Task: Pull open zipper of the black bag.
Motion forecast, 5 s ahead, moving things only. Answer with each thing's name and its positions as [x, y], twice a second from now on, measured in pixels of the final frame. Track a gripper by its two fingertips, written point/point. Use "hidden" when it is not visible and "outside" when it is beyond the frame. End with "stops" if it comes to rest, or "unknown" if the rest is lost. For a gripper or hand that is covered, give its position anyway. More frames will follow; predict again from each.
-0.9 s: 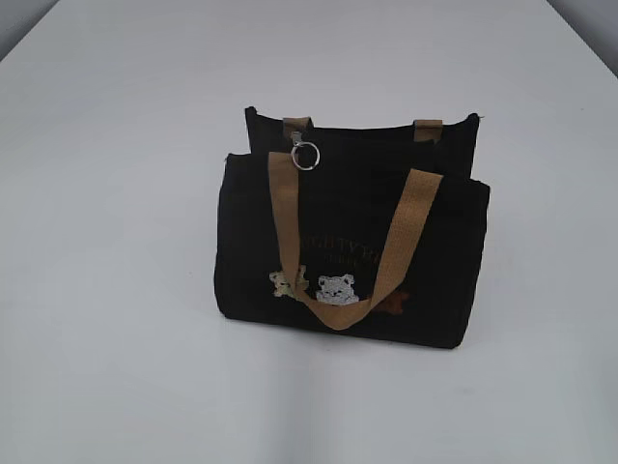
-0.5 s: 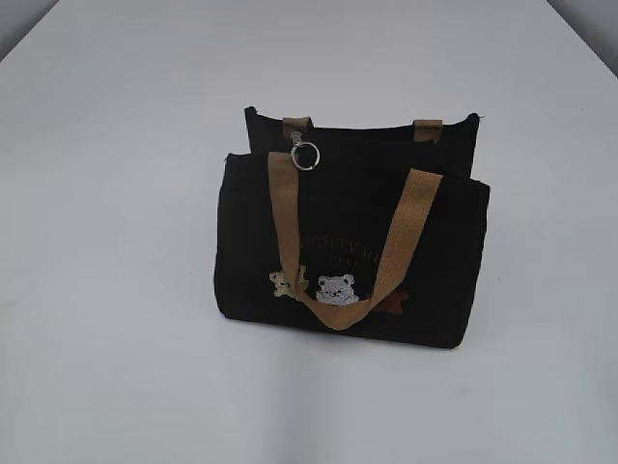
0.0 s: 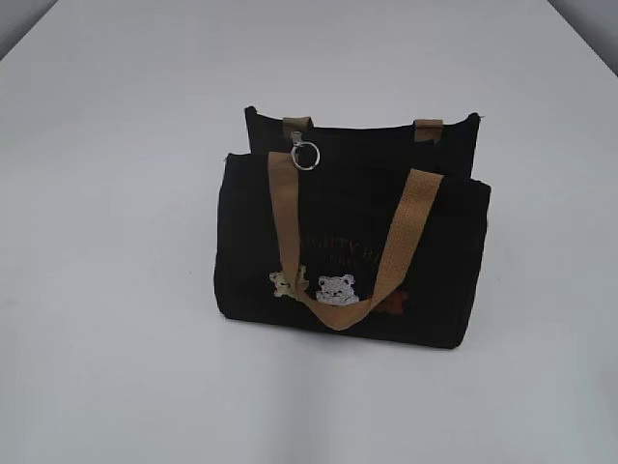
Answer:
robot's left gripper: outside [46, 131]/[71, 153] [197, 172]/[212, 198] [248, 216]/[261, 245] [261, 215]/[262, 219] stops
robot's right gripper: outside outside outside outside [556, 199]/[577, 177] [311, 127]/[319, 102] [288, 115]/[303, 100] [286, 135]/[317, 127] [285, 133]/[319, 140] [285, 138]/[318, 146] [302, 141]/[303, 141]

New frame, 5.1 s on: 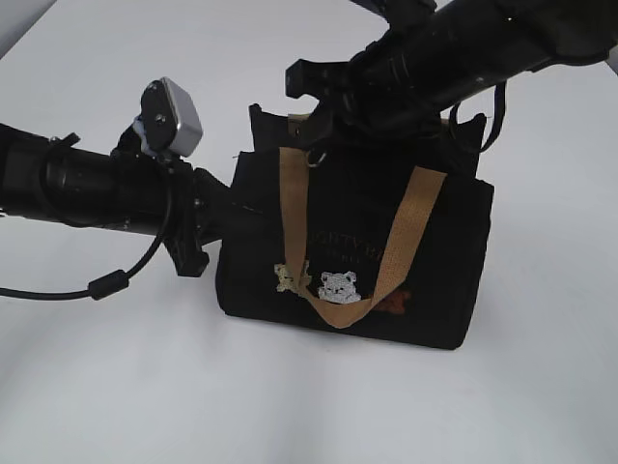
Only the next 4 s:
metal zipper pull with ring: [318, 152] [471, 160] [456, 161] stops
robot's left gripper: [261, 217]/[262, 221] [262, 216]/[263, 220] [246, 205]/[262, 219] [156, 228]/[180, 235] outside outside stops
robot's right gripper: [308, 140]/[308, 140] [461, 154]/[461, 154] [451, 166]/[497, 171] outside outside stops

